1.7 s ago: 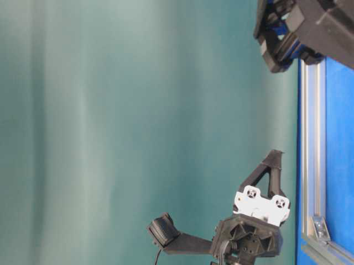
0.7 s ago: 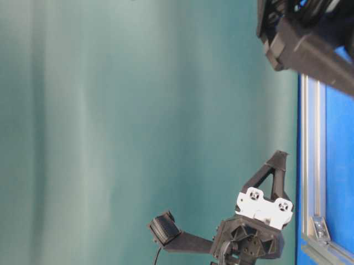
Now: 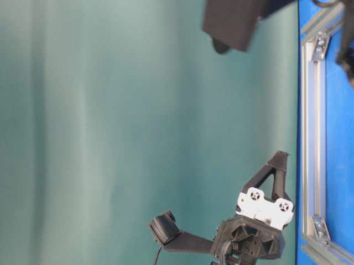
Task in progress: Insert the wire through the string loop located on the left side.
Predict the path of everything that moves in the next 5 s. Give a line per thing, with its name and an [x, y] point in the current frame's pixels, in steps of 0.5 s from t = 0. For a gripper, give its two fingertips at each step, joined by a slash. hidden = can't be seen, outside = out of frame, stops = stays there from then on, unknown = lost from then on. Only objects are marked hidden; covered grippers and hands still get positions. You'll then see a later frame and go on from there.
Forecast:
left gripper: [284, 153]/[282, 152] [285, 153]/[282, 152] [285, 153]/[283, 152] [287, 155]/[284, 153] [287, 156]/[285, 155] [288, 157]/[286, 156] [289, 158]/[287, 157] [290, 159]/[288, 157] [291, 159]/[288, 158] [291, 161]/[289, 160] [291, 162]/[289, 162]

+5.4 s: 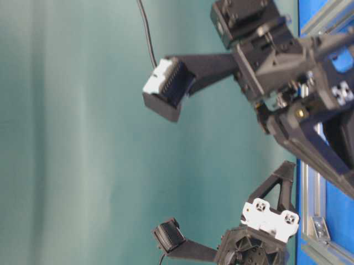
left gripper: [291, 162]/[289, 162] [291, 162]/[289, 162] [291, 162]/[289, 162] [291, 162]/[289, 162] [291, 162]/[289, 162] [291, 162]/[289, 162] [291, 162]/[289, 162] [291, 162]/[289, 162] [291, 162]/[289, 162] [291, 162]/[289, 162] [291, 176]/[289, 174]

